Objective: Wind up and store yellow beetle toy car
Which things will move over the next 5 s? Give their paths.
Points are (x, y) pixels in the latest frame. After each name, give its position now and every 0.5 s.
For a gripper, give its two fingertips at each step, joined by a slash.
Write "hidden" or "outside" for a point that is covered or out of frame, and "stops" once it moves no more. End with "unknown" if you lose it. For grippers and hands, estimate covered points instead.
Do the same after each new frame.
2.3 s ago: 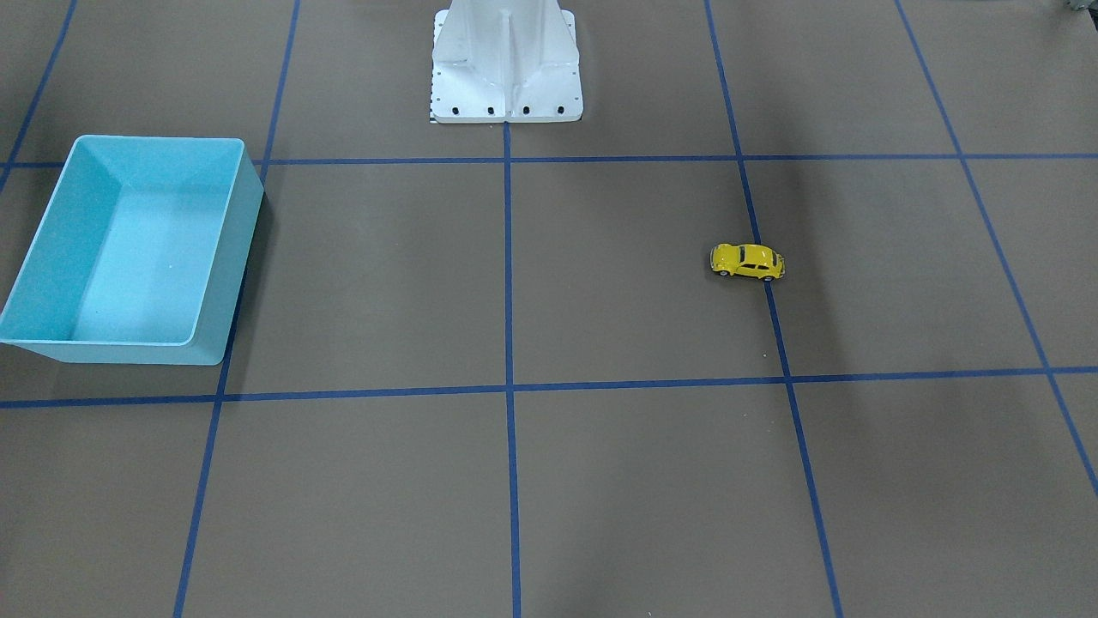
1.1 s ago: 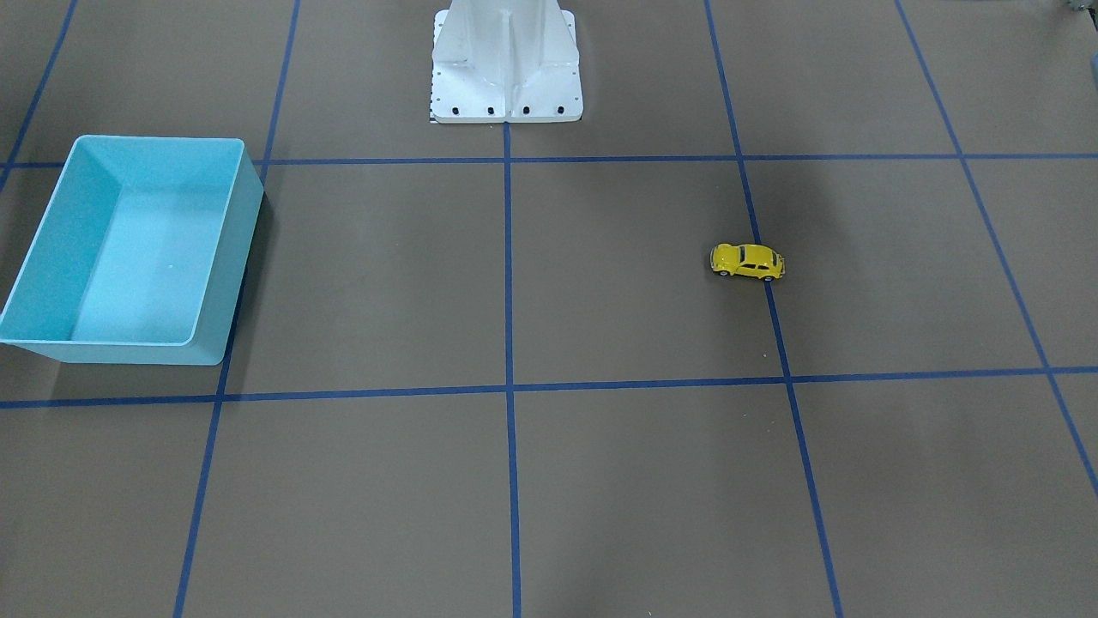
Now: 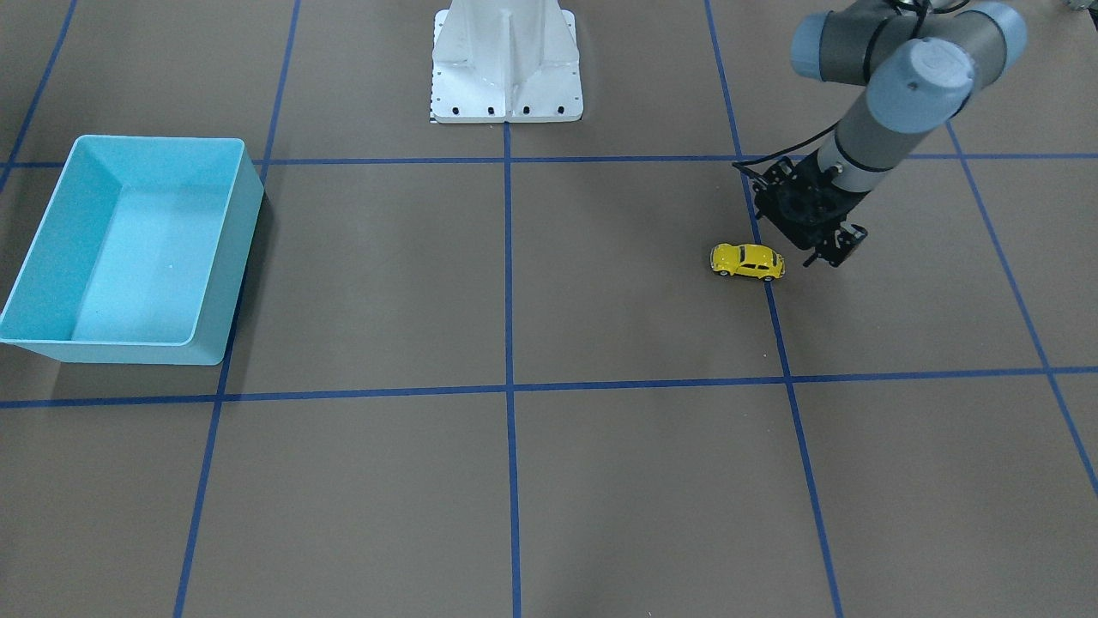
yellow beetle toy car: (746, 261) (746, 261) (746, 261) (746, 261) (746, 261) (746, 261) (746, 261) (750, 264) (760, 271) (770, 277) (773, 282)
robot's left gripper: (804, 266)/(760, 225) (731, 234)/(705, 191) (722, 255)/(716, 210) (718, 272)/(719, 227) (739, 287)/(736, 242) (740, 288)/(736, 242) (737, 288)/(734, 242) (733, 286)/(730, 241) (728, 285)/(726, 258) (744, 296)/(740, 270) (762, 306)/(756, 279)

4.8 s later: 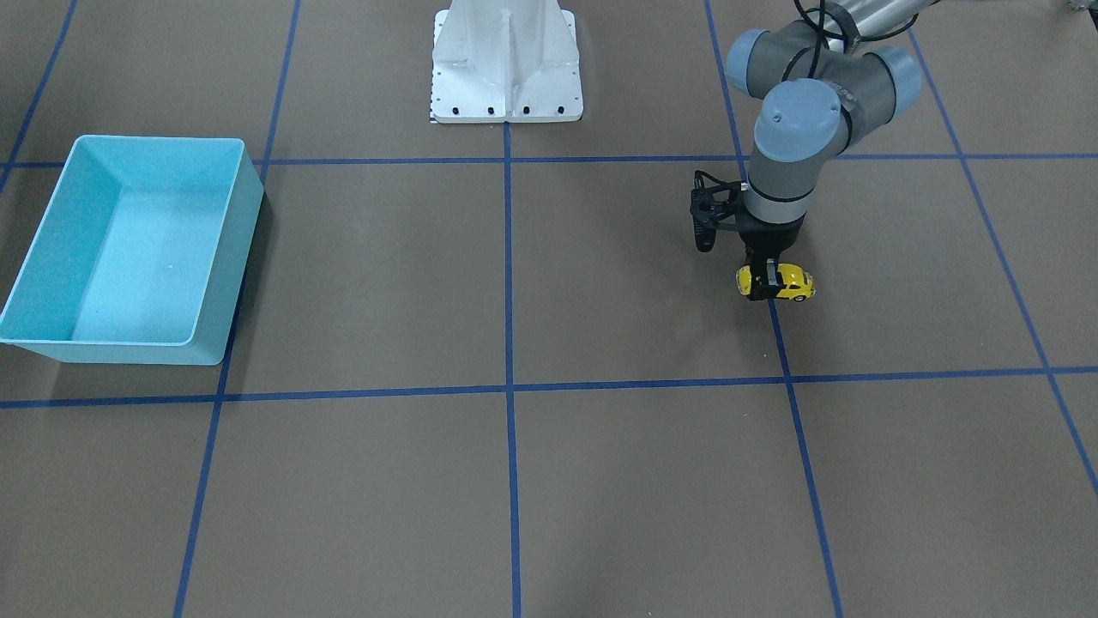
yellow beetle toy car: (776, 282) (769, 284) (763, 286) (760, 289) (760, 295) (763, 296) (770, 297) (779, 298) (786, 298) (792, 296) (798, 295)
robot's left gripper: (758, 304)/(753, 277) (753, 303)/(748, 275) (744, 305)/(739, 277) (742, 307)/(737, 280) (743, 313)/(739, 286) (747, 314)/(743, 287) (750, 318)/(746, 291) (760, 317)/(756, 290) (768, 316)/(764, 289) (773, 314)/(768, 287) (778, 313)/(774, 287)

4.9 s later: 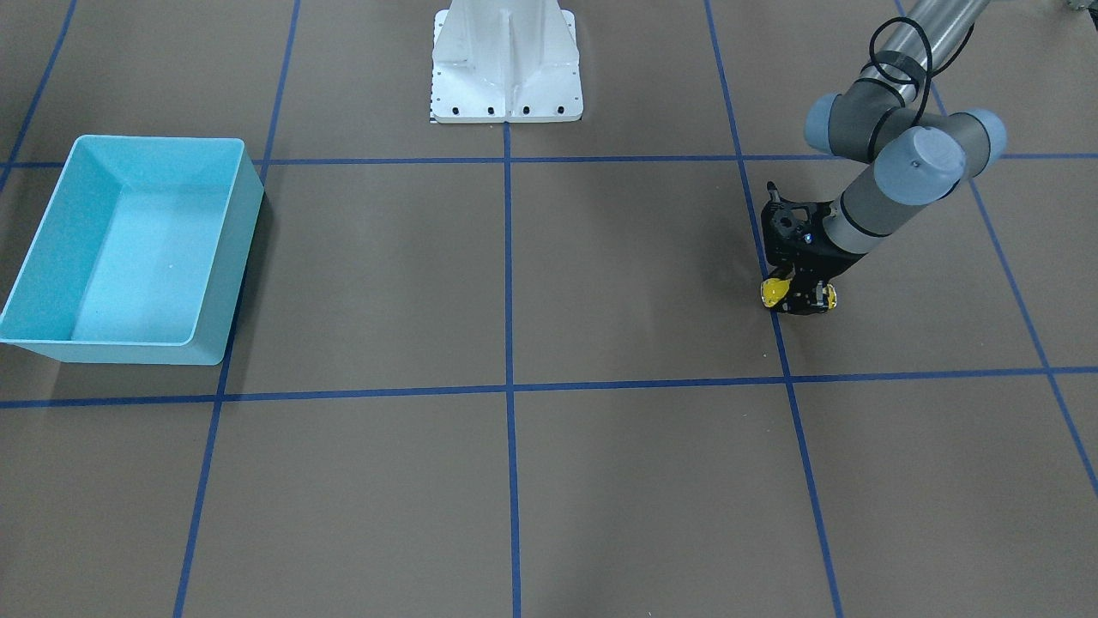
yellow beetle toy car: (798, 295) (803, 293) (808, 292) (813, 291) (818, 288) (821, 285) (779, 280) (631, 272) (479, 263) (327, 255) (307, 253)
robot's left gripper: (778, 313)/(773, 287) (783, 311)/(778, 285) (787, 310)/(782, 284) (789, 310)/(784, 283) (796, 305)/(792, 279) (804, 301)/(800, 275) (812, 310)/(804, 262) (813, 310)/(805, 262) (815, 311)/(806, 263) (817, 312)/(808, 264) (893, 326)/(869, 275)

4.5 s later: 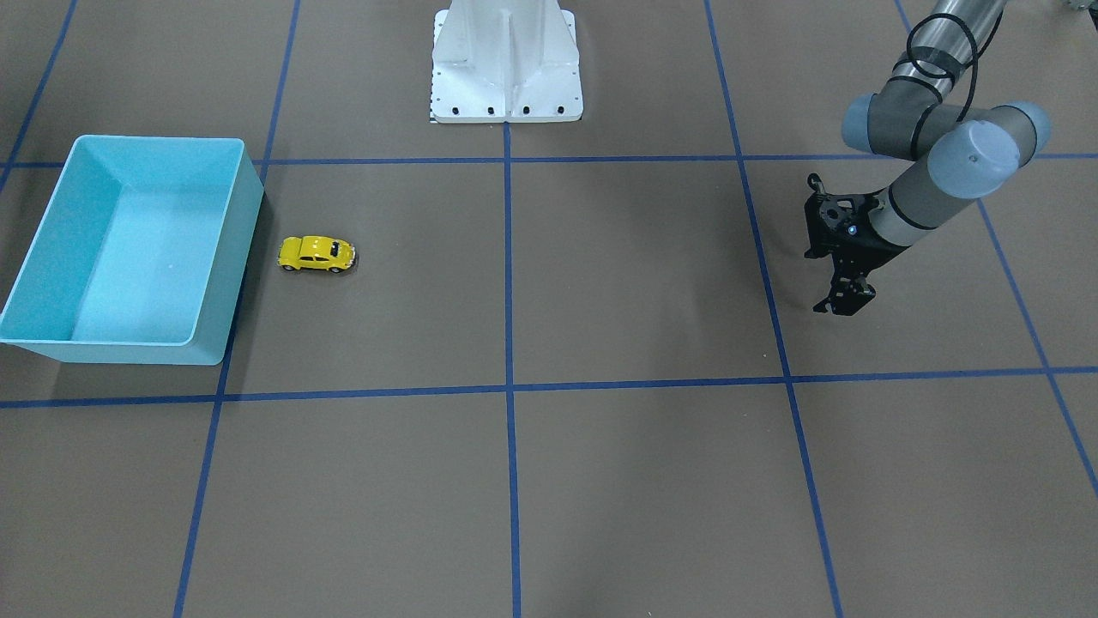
yellow beetle toy car: (317, 254) (306, 253) (295, 253) (286, 252) (286, 252) (286, 252) (286, 252) (286, 252) (286, 252) (287, 248) (287, 239)
robot's left gripper: (818, 312)/(809, 264) (901, 327)/(876, 276) (1039, 312)/(980, 275) outside/(1076, 229) outside outside outside outside stops
robot's right gripper: outside outside outside (169, 144)/(102, 191) (275, 145)/(238, 193) (295, 180)/(278, 227) (299, 229)/(286, 275) (302, 239)/(289, 285) (305, 241)/(293, 287) (308, 244)/(296, 288) (313, 253)/(307, 275)

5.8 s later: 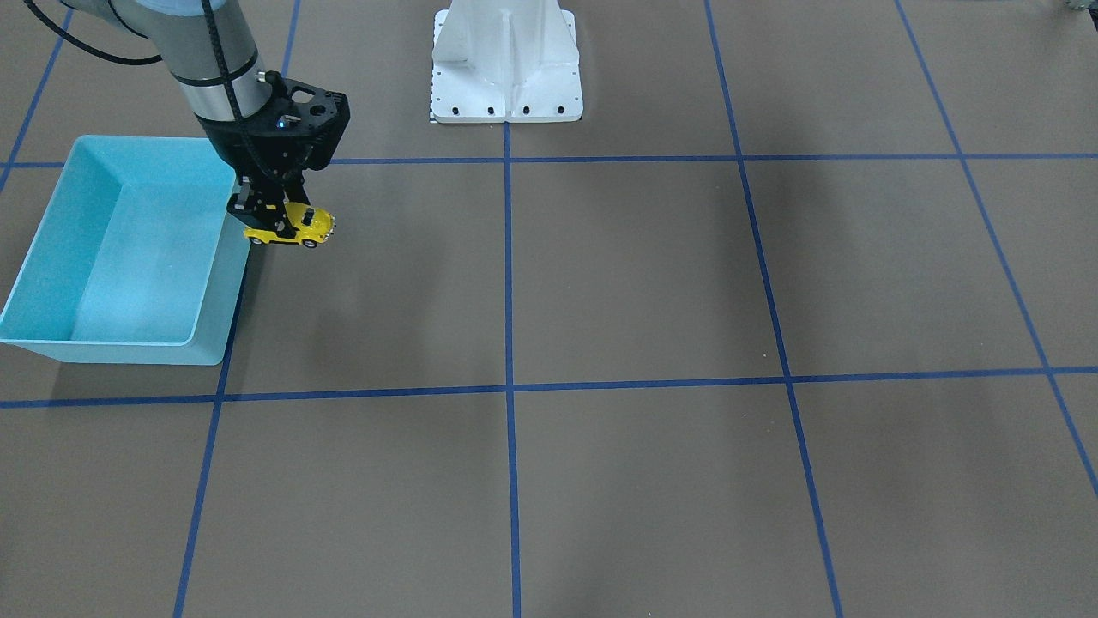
yellow beetle toy car: (288, 225) (216, 237) (143, 250) (139, 255) (152, 258) (165, 261) stops
robot's right gripper: (314, 231)/(303, 256) (194, 224)/(184, 251) (158, 256)/(149, 283) (186, 282)/(178, 307) (185, 269)/(178, 293) (187, 246)/(175, 289) (129, 229)/(91, 282) (15, 244)/outside outside outside outside

